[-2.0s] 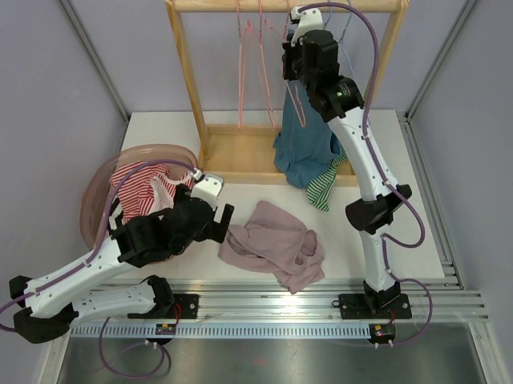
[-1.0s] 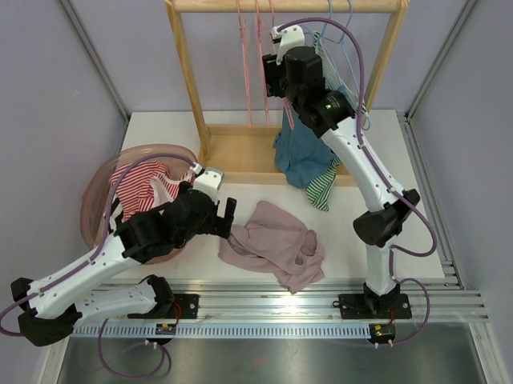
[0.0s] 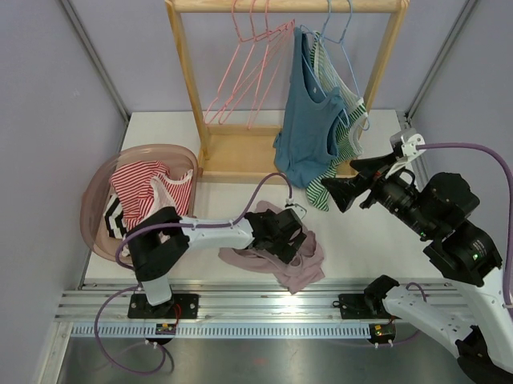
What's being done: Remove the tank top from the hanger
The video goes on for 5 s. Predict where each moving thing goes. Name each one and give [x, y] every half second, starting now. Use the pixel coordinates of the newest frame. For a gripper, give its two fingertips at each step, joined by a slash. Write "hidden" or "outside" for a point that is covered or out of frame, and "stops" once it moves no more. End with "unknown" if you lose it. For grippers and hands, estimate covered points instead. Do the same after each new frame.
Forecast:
mauve tank top: [275, 246] [281, 248] [249, 218] [175, 183] [151, 202] [150, 209] [144, 202] stops
blue tank top: [309, 124] [309, 124] [309, 124] [309, 124] [309, 124] [309, 124] [309, 124] [307, 124] [303, 122] [301, 118] [311, 122]
light blue hanger: [328, 70] [328, 70] [328, 70] [328, 70] [328, 70] [328, 70] [328, 70] [324, 70] [318, 68] [313, 62] [328, 79]
robot's left gripper: [266, 239]/[288, 255] [281, 247]/[282, 247] [245, 207]/[245, 207] [163, 165]/[164, 165] [119, 178]/[151, 166] [163, 184]/[193, 180] [199, 209]/[225, 215] [201, 209]/[227, 215] [201, 209]/[227, 215] [201, 209]/[227, 215] [202, 198]/[229, 204]
robot's right gripper: [323, 178]/[350, 162] [331, 191]/[355, 172] [331, 191]/[355, 172] [334, 190]/[359, 171] [346, 169]/[377, 162] [332, 139]/[367, 136] [335, 77]/[358, 75] [321, 73]/[330, 71] [318, 70]/[319, 69] [314, 61]/[314, 61] [330, 62]/[330, 62]

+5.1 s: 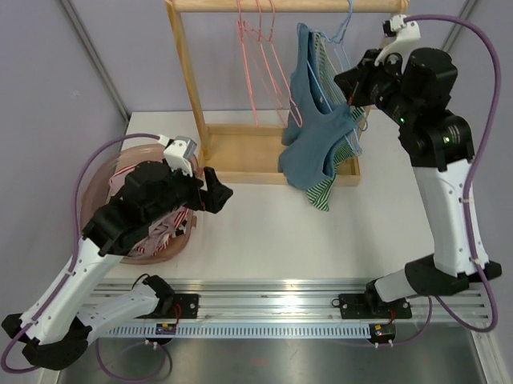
blue tank top: [315, 124] [342, 182] [331, 208] [313, 212] [287, 206] [286, 220] [299, 233] [291, 242] [281, 251] stops
light blue hanger: [335, 86] [369, 151] [359, 172] [339, 185] [318, 191] [307, 145] [329, 109] [346, 105] [345, 97] [323, 78] [294, 64]
robot's left gripper: [204, 183]/[232, 190] [242, 129]/[274, 146] [274, 123]/[305, 143] [284, 132]/[284, 132] [202, 127]/[202, 127] [218, 160]/[218, 160] [259, 223]/[259, 223] [244, 217]/[244, 217] [211, 204]/[238, 213] [187, 201]/[218, 212] [189, 204]/[219, 215]
robot's right gripper: [339, 77]/[339, 77] [375, 146]/[375, 146] [369, 181]/[369, 181] [365, 186]/[365, 186] [340, 204]/[340, 204] [326, 186]/[326, 186] [337, 137]/[337, 137] [347, 156]/[347, 156] [349, 124]/[349, 124] [327, 79]/[327, 79] [292, 61]/[292, 61]

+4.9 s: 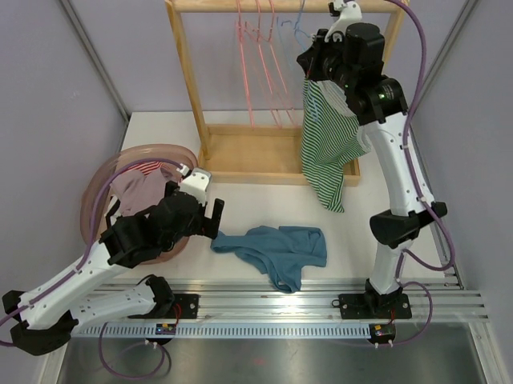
pink hanger: [275, 70] [266, 70] [263, 70] [260, 69] stops
mauve tank top: [144, 198] [144, 198] [144, 198] [144, 198] [144, 198] [144, 198] [146, 203] [148, 208] stops
blue tank top: [280, 252] [280, 252] [280, 252] [280, 252] [280, 252] [267, 248] [214, 214] [162, 190] [147, 208] stops
light blue hanger: [300, 62] [276, 68] [270, 69] [267, 68] stops
robot's left gripper: [189, 205]/[219, 216] [190, 203]/[220, 214] [203, 205]/[232, 215] [249, 218]/[274, 233] [266, 240]/[287, 255] [268, 249]/[270, 250] [215, 199]/[218, 199] [134, 177]/[137, 175] [119, 184]/[148, 169] [180, 190]/[210, 190] [203, 201]/[231, 208]
robot's right gripper: [300, 59]/[300, 59] [272, 68]/[272, 68] [264, 82]/[286, 77] [309, 113]/[341, 104] [331, 172]/[358, 155] [345, 186]/[372, 166] [342, 188]/[369, 169] [340, 182]/[367, 165] [346, 146]/[381, 146] [357, 101]/[395, 104] [344, 72]/[364, 71]

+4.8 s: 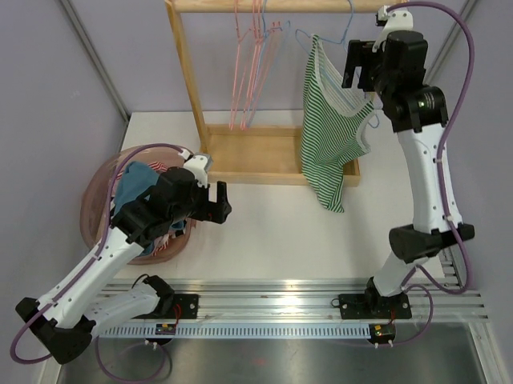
green striped tank top: [333, 126] [328, 127] [325, 126] [328, 142] [329, 167] [330, 192] [329, 215] [296, 199] [280, 212] [266, 253] [263, 251]
light blue hanger: [341, 69] [335, 72] [332, 71] [337, 102] [341, 146] [345, 165] [348, 183] [325, 185] [310, 165] [311, 111] [332, 104]
robot's left gripper: [202, 201]/[230, 208] [203, 201]/[230, 208] [203, 202]/[230, 210] [203, 195]/[231, 202] [226, 150]/[256, 163] [273, 146]/[303, 169] [290, 146]/[291, 147] [218, 137]/[218, 137] [210, 155]/[210, 155] [247, 208]/[247, 208] [215, 197]/[234, 202]
robot's right gripper: [348, 71]/[381, 70] [341, 77]/[344, 77] [335, 73]/[335, 73] [345, 82]/[345, 82] [350, 157]/[350, 157] [355, 188]/[355, 188] [353, 195]/[353, 195] [341, 201]/[341, 201] [333, 191]/[333, 191] [319, 147]/[319, 147] [345, 125]/[345, 125]

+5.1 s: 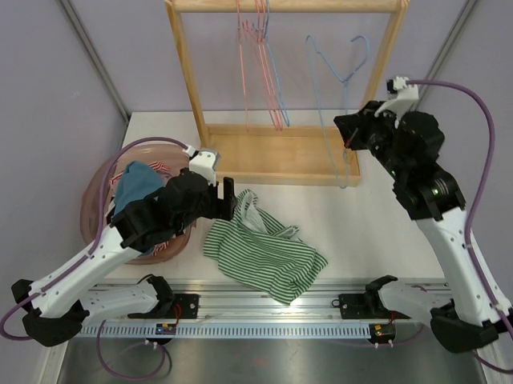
green striped tank top: [263, 251] [263, 251] [263, 251] [263, 251] [263, 251] [266, 252] [276, 252] [261, 232] [224, 200] [161, 176] [147, 192]
light blue hanger: [335, 102] [307, 80] [279, 69] [276, 69] [271, 69] [268, 68] stops
robot's left gripper: [210, 194]/[236, 200] [187, 198]/[218, 207] [190, 201]/[221, 211] [199, 203]/[229, 212] [244, 221]/[270, 235] [260, 234]/[283, 247] [277, 241]/[278, 242] [262, 235]/[262, 235] [214, 185]/[214, 186] [132, 158]/[133, 158] [110, 173]/[141, 158]
robot's right gripper: [339, 119]/[339, 119] [312, 67]/[312, 67] [278, 74]/[278, 74] [274, 82]/[295, 79] [318, 129]/[350, 120] [325, 187]/[349, 169] [326, 192]/[349, 173] [332, 196]/[355, 175] [334, 197]/[358, 176] stops

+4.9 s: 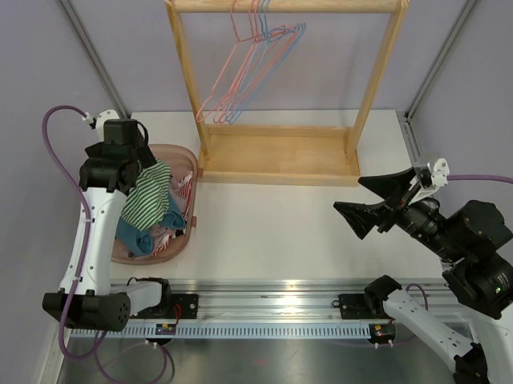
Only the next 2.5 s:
robot's left gripper: [114, 172]/[140, 160] [115, 175]/[147, 160] [110, 193]/[146, 184] [109, 214]/[146, 209] stops
robot's right gripper: [335, 200]/[358, 178] [340, 182]/[369, 171] [358, 182]/[393, 181] [368, 199]/[402, 200] stops

